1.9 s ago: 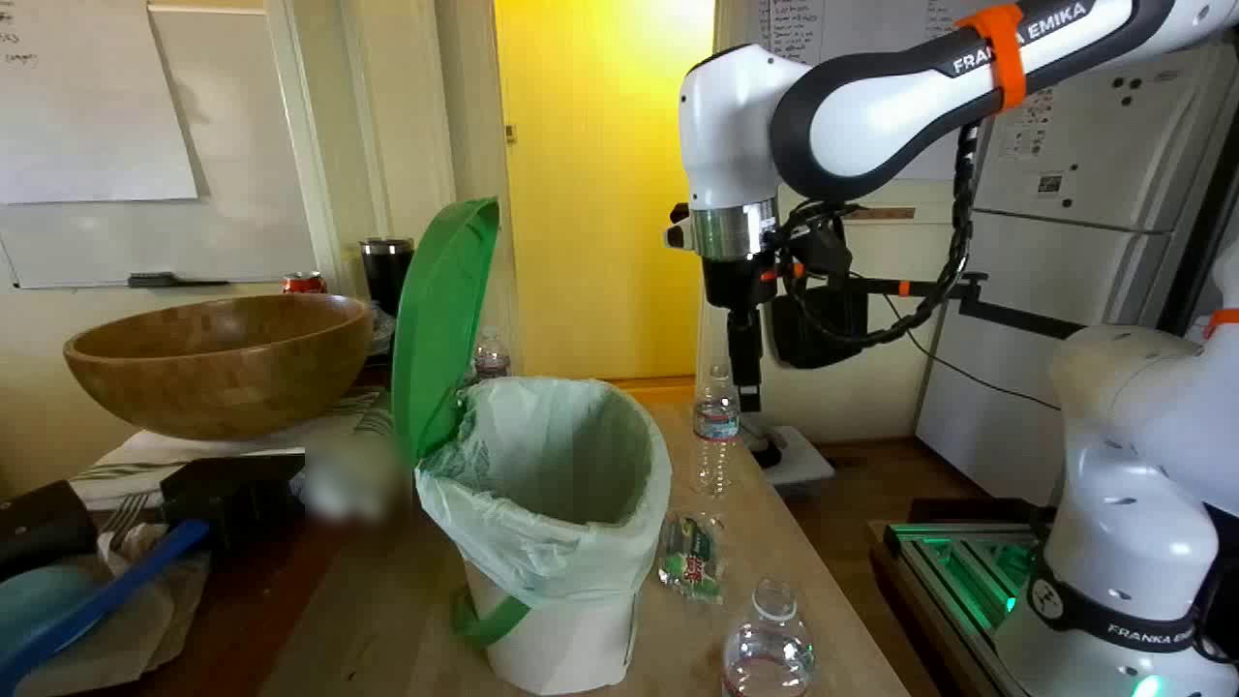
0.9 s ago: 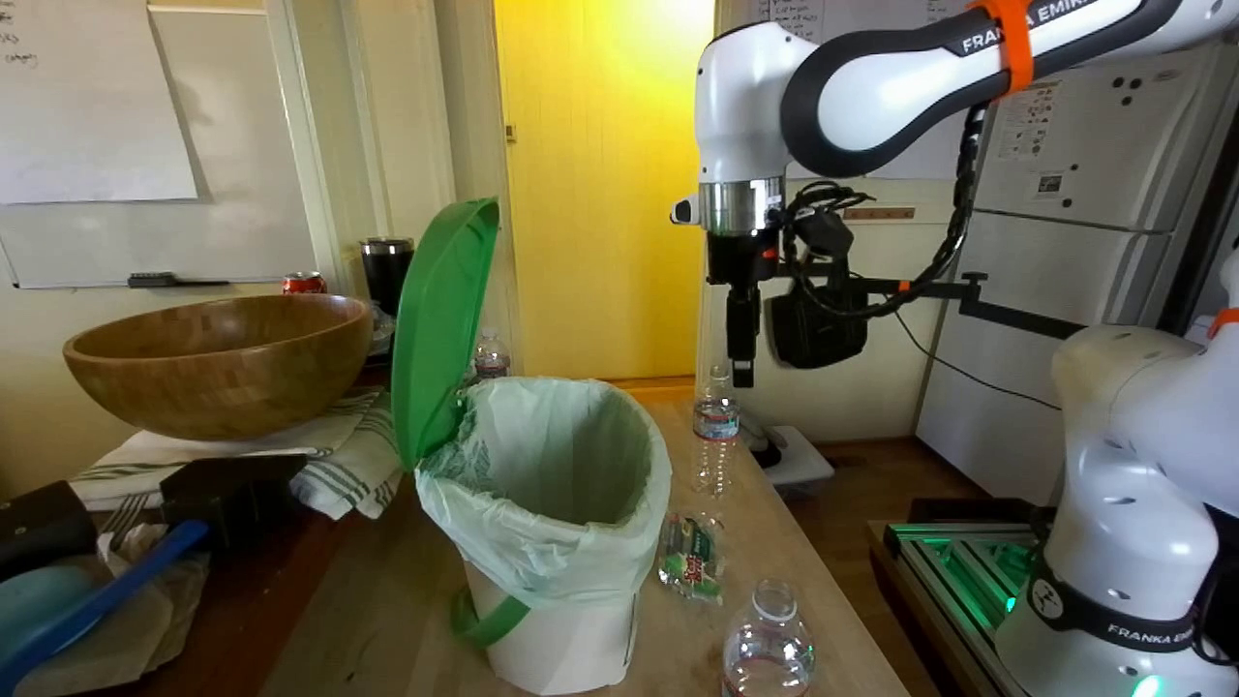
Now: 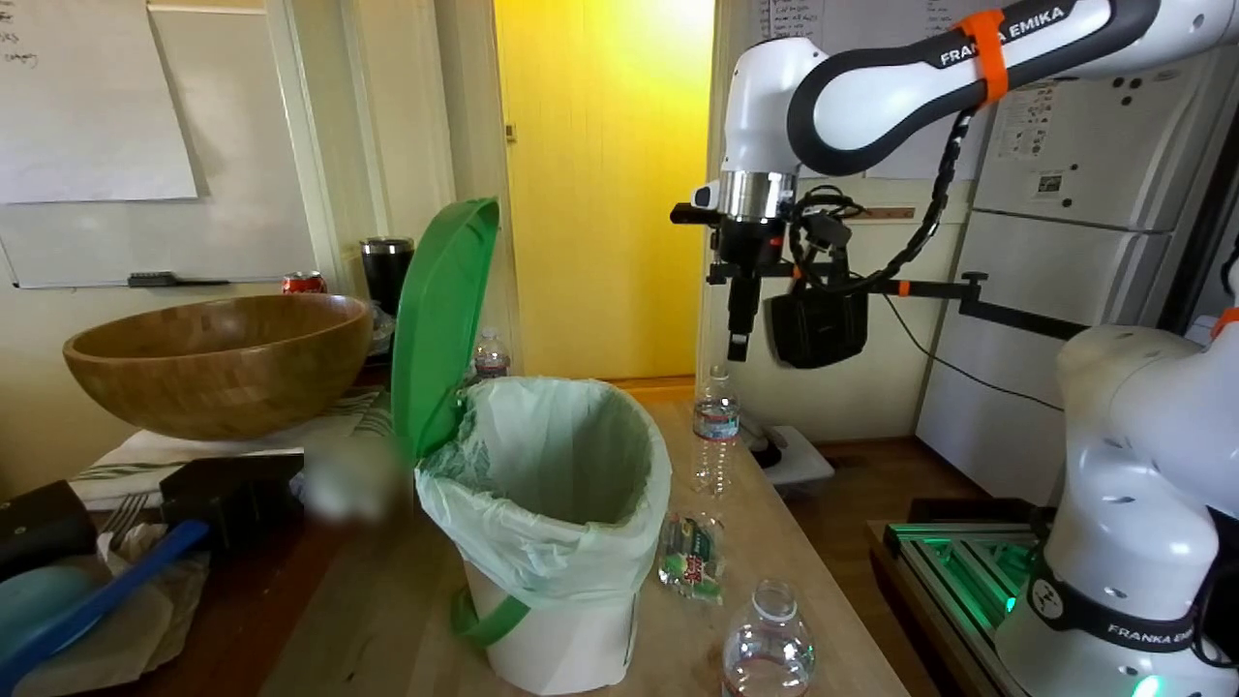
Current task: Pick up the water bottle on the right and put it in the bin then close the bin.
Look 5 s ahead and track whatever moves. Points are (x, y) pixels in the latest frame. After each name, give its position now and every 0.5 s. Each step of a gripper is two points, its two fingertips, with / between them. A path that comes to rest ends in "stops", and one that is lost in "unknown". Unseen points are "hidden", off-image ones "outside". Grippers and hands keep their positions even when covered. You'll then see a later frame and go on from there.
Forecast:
clear plastic water bottle: (716, 432) (716, 432) (716, 432) (716, 432) (718, 430) (717, 427) (698, 396) (674, 358) (650, 330) (625, 316) (581, 398)
gripper: (739, 338)/(737, 361) (728, 350)/(725, 373) (721, 363)/(718, 387) (722, 378)/(720, 393) (722, 381)/(721, 390) (723, 380)/(721, 389) (716, 351)/(716, 360) (695, 304)/(696, 314) (674, 265)/(678, 276) (654, 242)/(660, 253) (622, 263)/(629, 275)

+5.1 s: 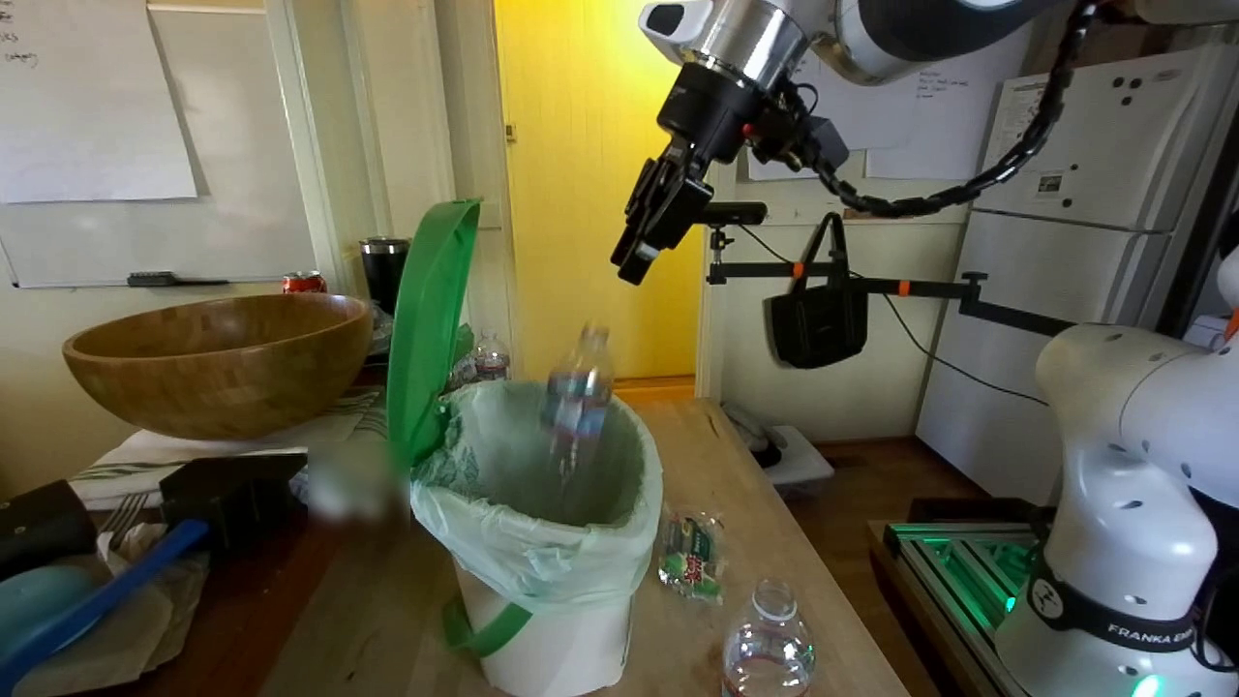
clear plastic water bottle: (575, 412) (596, 498) (596, 498) (596, 498) (596, 498) (596, 498) (596, 498) (596, 498) hidden hidden hidden
green bin lid: (430, 335) (430, 335) (430, 335) (430, 335) (430, 335) (430, 335) (430, 335) (438, 344) (480, 387) (523, 431) (548, 457)
gripper: (619, 266)/(627, 280) (597, 228)/(610, 249) (567, 173)/(576, 189) (549, 160)/(553, 170) (505, 131)/(494, 123) (459, 149)/(438, 143) (430, 180)/(404, 182) (450, 194)/(427, 200) (482, 208)/(463, 212) (524, 244)/(505, 250) (540, 228)/(522, 232)

